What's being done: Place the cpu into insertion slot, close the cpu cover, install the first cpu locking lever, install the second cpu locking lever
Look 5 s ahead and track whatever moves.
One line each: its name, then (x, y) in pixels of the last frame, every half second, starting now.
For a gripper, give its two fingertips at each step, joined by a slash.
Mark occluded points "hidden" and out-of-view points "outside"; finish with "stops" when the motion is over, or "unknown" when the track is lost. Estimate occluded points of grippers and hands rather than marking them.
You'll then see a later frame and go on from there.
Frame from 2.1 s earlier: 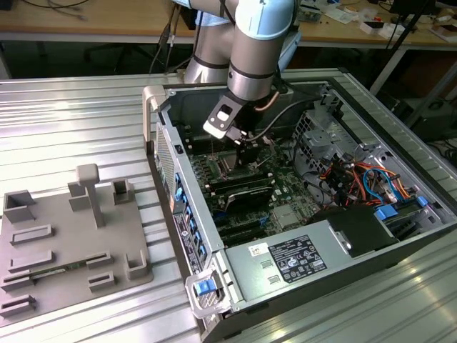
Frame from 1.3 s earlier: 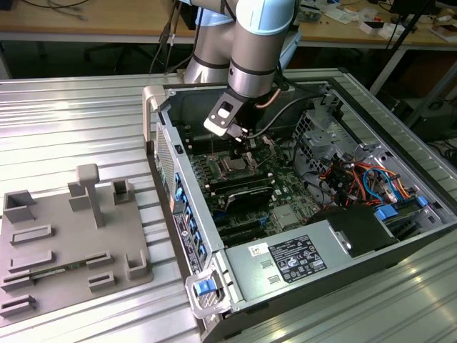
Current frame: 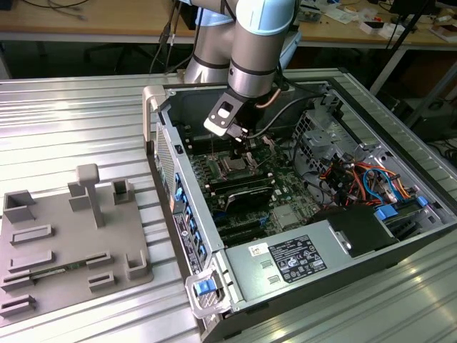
gripper: (237, 154)/(237, 154) (238, 154)/(238, 154) (240, 153)/(240, 153) (244, 152)/(244, 152) (249, 147)/(249, 147) (253, 140)/(253, 140) (264, 139)/(264, 138) (267, 137)/(267, 137) stops

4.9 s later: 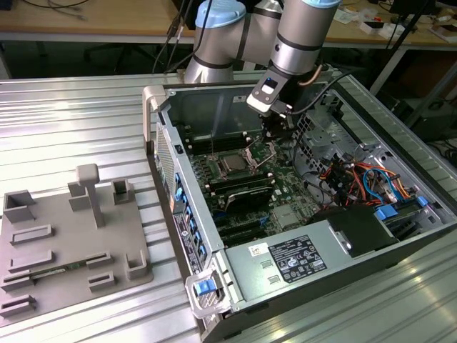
gripper: (268, 137)/(268, 137) (269, 136)/(269, 136) (271, 135)/(271, 135) (275, 135)/(275, 135) (280, 134)/(280, 134) (284, 134)/(284, 134) (282, 137)/(282, 137) (280, 140)/(280, 140) stops

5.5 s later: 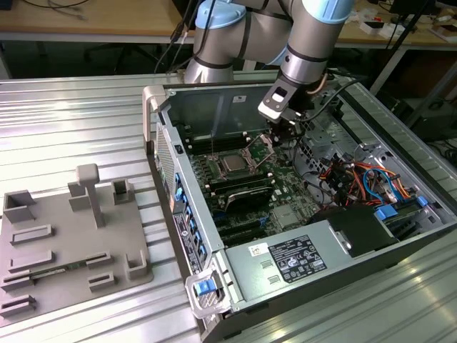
metal CPU socket cover: (258, 151) (257, 151) (255, 150) (254, 150) (250, 152) (244, 156) (237, 161) stops
gripper: (275, 141)/(275, 141) (272, 142)/(272, 141) (269, 142)/(269, 141) (264, 141)/(264, 141) (262, 141)/(262, 141) (259, 141)/(259, 141) (255, 141)/(255, 141) (251, 142)/(251, 142) (248, 143)/(247, 142) (247, 140)/(247, 140) (245, 139)/(244, 139)

